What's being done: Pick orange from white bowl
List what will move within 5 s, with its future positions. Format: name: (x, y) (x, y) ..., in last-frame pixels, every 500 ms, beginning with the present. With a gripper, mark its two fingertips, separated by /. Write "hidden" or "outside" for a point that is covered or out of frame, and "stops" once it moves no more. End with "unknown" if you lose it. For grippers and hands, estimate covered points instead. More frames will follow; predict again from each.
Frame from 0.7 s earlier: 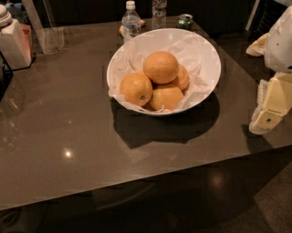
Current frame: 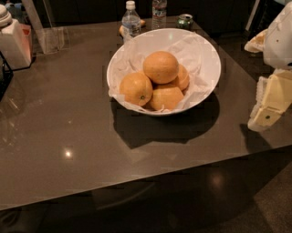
robot gripper: (253, 127)/(246, 48) (230, 94)/(214, 26) (215, 79)/(196, 17) (204, 73)/(186, 15) (193, 74)/(176, 21) (183, 77)/(167, 32) (177, 79)/(163, 36) (175, 80)/(161, 37) (169, 81)/(155, 39) (163, 81)/(149, 43) (159, 79)/(148, 46)

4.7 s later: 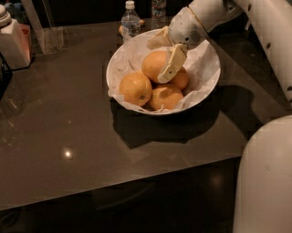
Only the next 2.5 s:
orange: (159, 67) (157, 64) (155, 62) (154, 58) (163, 51) (177, 66)
robot gripper: (161, 81)/(148, 46) (158, 78)/(148, 46) (155, 76)/(148, 47) (153, 73)/(148, 46) (162, 70)/(157, 39) (175, 84)/(169, 52)

